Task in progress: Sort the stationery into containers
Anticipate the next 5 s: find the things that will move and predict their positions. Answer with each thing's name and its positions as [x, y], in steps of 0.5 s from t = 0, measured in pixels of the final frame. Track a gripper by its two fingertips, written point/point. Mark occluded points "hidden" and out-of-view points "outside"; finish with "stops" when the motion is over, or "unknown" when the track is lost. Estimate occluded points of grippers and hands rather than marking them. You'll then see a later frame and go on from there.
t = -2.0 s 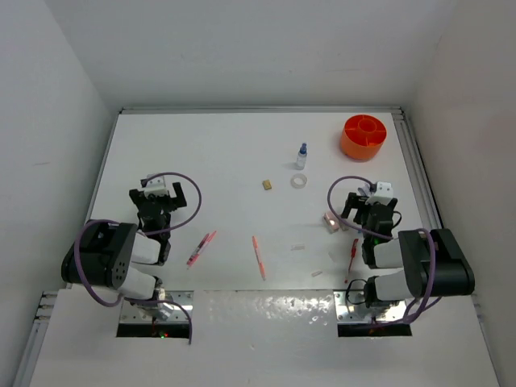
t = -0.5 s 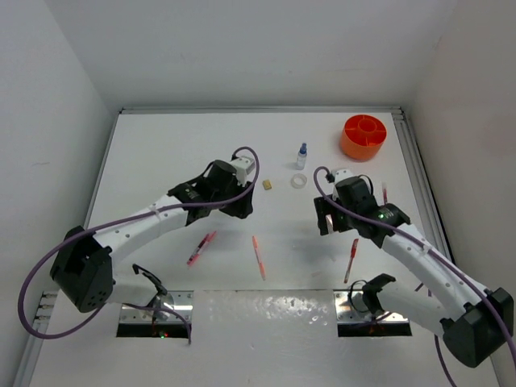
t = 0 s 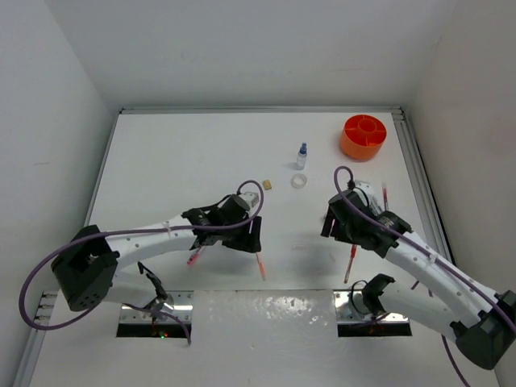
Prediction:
orange highlighter pen: [259, 258] [259, 258] [259, 258] [255, 256] [251, 241] [250, 241] [244, 238] [242, 231] [243, 223] [254, 205] [275, 175]
slim clear pen cap: [332, 256] [332, 256] [332, 256] [332, 256] [332, 256] [332, 256] [332, 256] [332, 256] [332, 256] hidden [292, 125]
robot's left gripper: [244, 244]/[259, 247] [247, 252]/[261, 256] [251, 249]/[265, 253] [254, 250]/[256, 250] [248, 236]/[255, 241] [247, 239]/[249, 241] [243, 241]/[245, 243] [244, 229]/[245, 230] [242, 219]/[244, 220] [254, 206]/[255, 208] [279, 169]/[281, 171]
robot's right gripper: [325, 229]/[344, 233] [330, 246]/[346, 256] [331, 250]/[346, 252] [326, 251]/[343, 251] [323, 251]/[340, 250] [324, 255]/[340, 254] [322, 253]/[336, 251] [325, 254]/[336, 252] [329, 255]/[329, 255] [309, 177]/[310, 177] [295, 123]/[296, 122]

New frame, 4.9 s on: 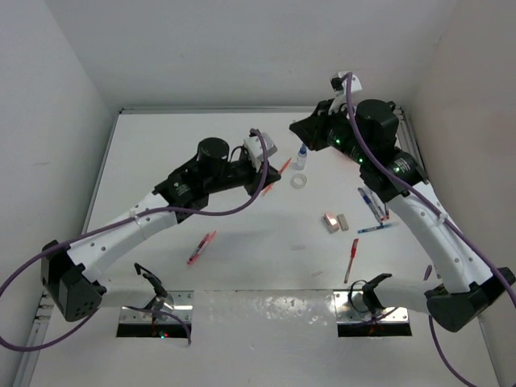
orange highlighter pen: [277, 177] [270, 162] [264, 172] [265, 171] [264, 171] stops
slim clear pen cap: [293, 124] [288, 132] [286, 133] [275, 137] [275, 137] [272, 140] stops
robot's left gripper: [279, 173]/[280, 175] [271, 156]/[272, 157] [266, 169]/[267, 170] [267, 167]/[268, 168] [266, 167]/[267, 168] stops
robot's right gripper: [294, 124]/[295, 124] [288, 132]/[288, 131] [286, 132]/[287, 132] [275, 137]/[276, 137] [274, 136]/[275, 136] [272, 140]/[272, 140] stops

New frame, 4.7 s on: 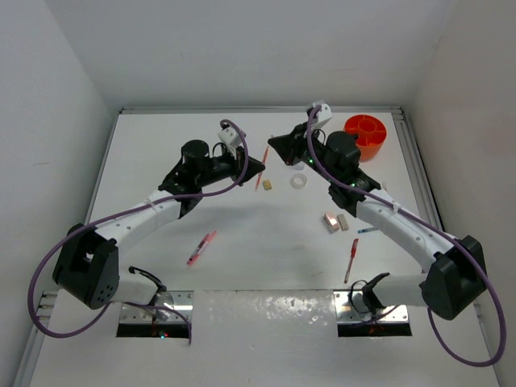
orange highlighter pen: [261, 168] [261, 169] [261, 169] [260, 169] [260, 172] [261, 175] [261, 178] [260, 180] [260, 181] [259, 176] [258, 166]
slim clear pen cap: [270, 139] [269, 140] [268, 141] [267, 143] [267, 148] [267, 152] [267, 155] [266, 158] [265, 160] [263, 156] [261, 148]
robot's left gripper: [264, 165]/[265, 166] [264, 164]/[265, 165] [263, 164]/[264, 165] [262, 165]/[263, 166] [262, 165]/[263, 166] [263, 168]/[264, 169] [262, 172]/[263, 173] [261, 174]/[262, 175] [260, 174]/[261, 175] [259, 175]/[260, 176] [258, 162]/[259, 163]
robot's right gripper: [271, 138]/[271, 138] [269, 139]/[270, 139] [266, 140]/[267, 140] [267, 142]/[267, 142] [265, 148]/[266, 148] [266, 154]/[267, 154] [266, 160]/[266, 159] [265, 162]/[265, 161] [263, 163]/[264, 163] [261, 164]/[262, 163] [256, 187]/[262, 183]

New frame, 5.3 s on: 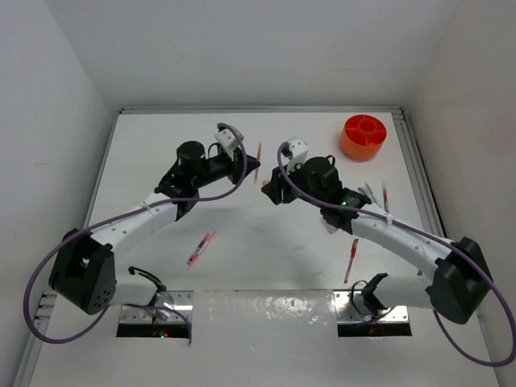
orange highlighter pen: [258, 164] [259, 164] [259, 164] [274, 153] [300, 134] [326, 114] hidden hidden hidden hidden hidden
robot's left gripper: [258, 161]/[259, 162] [260, 162]/[261, 163] [260, 161]/[261, 163] [261, 160]/[262, 162] [253, 149]/[269, 169] [239, 140]/[260, 158] [231, 131]/[254, 145] stops
robot's right gripper: [263, 187]/[272, 181] [262, 161]/[274, 153] [259, 155]/[266, 150] [257, 151]/[262, 147] [263, 148]/[264, 148] [320, 106]/[321, 106] [369, 95]/[370, 96] [373, 110]/[374, 111] [367, 129]/[368, 129] [371, 131]/[376, 133] [366, 132]/[382, 138]

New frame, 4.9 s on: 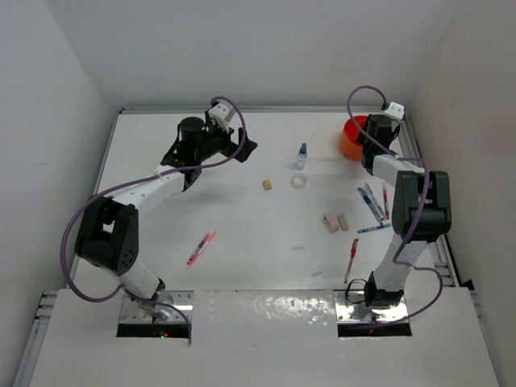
robot's left gripper: [235, 130]/[256, 143] [235, 128]/[256, 142] [204, 165]/[219, 179] [195, 228]/[200, 237] [200, 237]/[204, 244] [200, 238]/[203, 244] [197, 239]/[199, 242] [205, 219]/[206, 220] [220, 186]/[221, 187] [216, 186]/[218, 187] [209, 187]/[210, 188]
robot's right gripper: [367, 134]/[380, 139] [367, 125]/[388, 133] [328, 143]/[352, 143] [302, 183]/[324, 179] [306, 190]/[328, 187] [310, 189]/[334, 186] [314, 187]/[337, 185] [309, 203]/[332, 200] [306, 225]/[323, 222] [300, 225]/[320, 228] [289, 231]/[300, 246]

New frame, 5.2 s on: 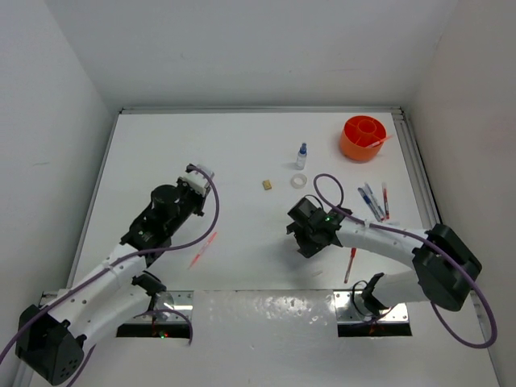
pink marker pen: hidden hidden hidden [215, 188] [250, 176] [259, 175] [261, 169] [261, 166] stops
wide clear pen cap: [298, 247] [298, 247] [299, 247] hidden [279, 124] [272, 127] [271, 129] [269, 132] stops
robot's left gripper: [208, 186]/[209, 187] [205, 182]/[207, 183] [202, 180]/[204, 181] [222, 185]/[223, 186] [256, 172]/[257, 173] [262, 169]/[263, 171] [264, 164]/[264, 165] [264, 160]/[265, 161] stops
robot's right gripper: [290, 234]/[299, 249] [294, 238]/[302, 250] [300, 245]/[300, 247] [284, 194]/[286, 194] [279, 124]/[281, 123] [273, 128]/[274, 126] [270, 129]/[272, 128] [269, 133]/[270, 132] stops

